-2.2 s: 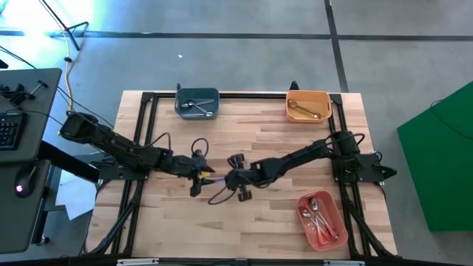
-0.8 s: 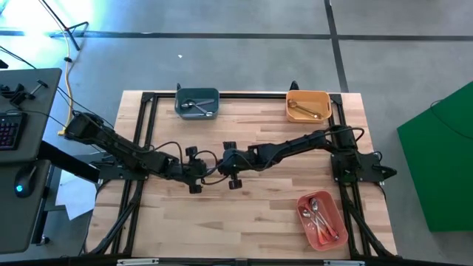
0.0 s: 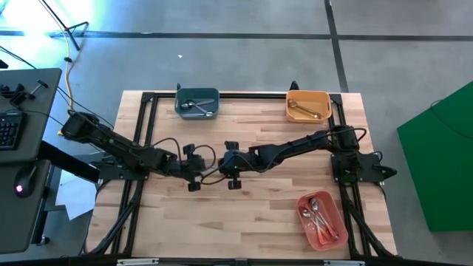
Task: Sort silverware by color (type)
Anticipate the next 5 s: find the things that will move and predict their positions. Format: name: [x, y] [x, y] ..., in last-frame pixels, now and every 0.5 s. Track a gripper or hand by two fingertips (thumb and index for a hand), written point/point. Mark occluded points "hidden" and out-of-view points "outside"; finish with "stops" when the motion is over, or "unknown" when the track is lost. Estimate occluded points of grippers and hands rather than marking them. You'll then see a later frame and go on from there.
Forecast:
purple-handled spoon: [208, 173] [211, 164] [212, 162] [212, 161] [215, 161] [222, 162] [226, 157] [230, 152] [231, 140] [232, 127] [234, 126]
robot's left gripper: [207, 167]/[207, 167] [210, 165]/[210, 165] [210, 165]/[210, 165] [209, 167]/[209, 167] [210, 159]/[210, 164] [223, 158]/[223, 166] [230, 161]/[230, 167] [227, 159]/[227, 160] [207, 126]/[207, 126] [210, 124]/[210, 125] [228, 121]/[228, 127]
robot's right gripper: [220, 170]/[220, 163] [213, 166]/[213, 159] [218, 168]/[218, 166] [230, 163]/[231, 158] [229, 163]/[229, 160] [241, 165]/[242, 159] [246, 171]/[246, 165] [249, 151]/[251, 144] stops

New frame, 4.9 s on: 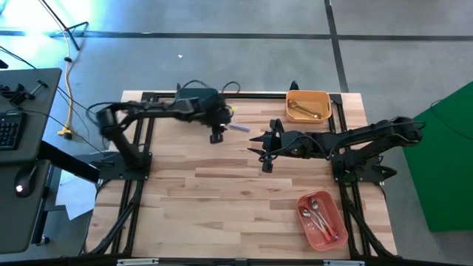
purple-handled spoon: [234, 126] [234, 126] [234, 126] [232, 129] [221, 117] [204, 98] [201, 101] [202, 102] stops
robot's left gripper: [226, 124]/[227, 129] [232, 121]/[231, 127] [229, 124]/[228, 129] [227, 128]/[227, 129] [222, 123]/[222, 123] [195, 96]/[195, 96] [197, 100]/[197, 100] [199, 103]/[199, 104] [203, 104]/[204, 107] [208, 121]/[208, 121] [202, 140]/[202, 140]
robot's right gripper: [248, 148]/[250, 140] [249, 148]/[250, 141] [249, 148]/[250, 141] [249, 148]/[250, 141] [249, 149]/[251, 142] [249, 149]/[250, 142] [249, 149]/[250, 142] [249, 150]/[249, 143] [249, 151]/[249, 145] [268, 146]/[268, 145] [291, 147]/[291, 147]

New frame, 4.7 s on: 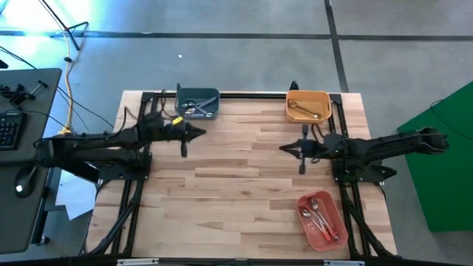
gloved hand: outside outside outside outside outside outside outside outside [6, 190]/[18, 179] [11, 175]/[25, 167] [12, 173]/[26, 166]
robot's left gripper: [207, 130]/[207, 130] [201, 145]/[201, 145] [194, 148]/[194, 148] [186, 142]/[186, 142] stops
robot's right gripper: [279, 147]/[279, 147] [296, 147]/[296, 147] [298, 145]/[298, 145] [299, 135]/[299, 135] [301, 128]/[301, 128] stops

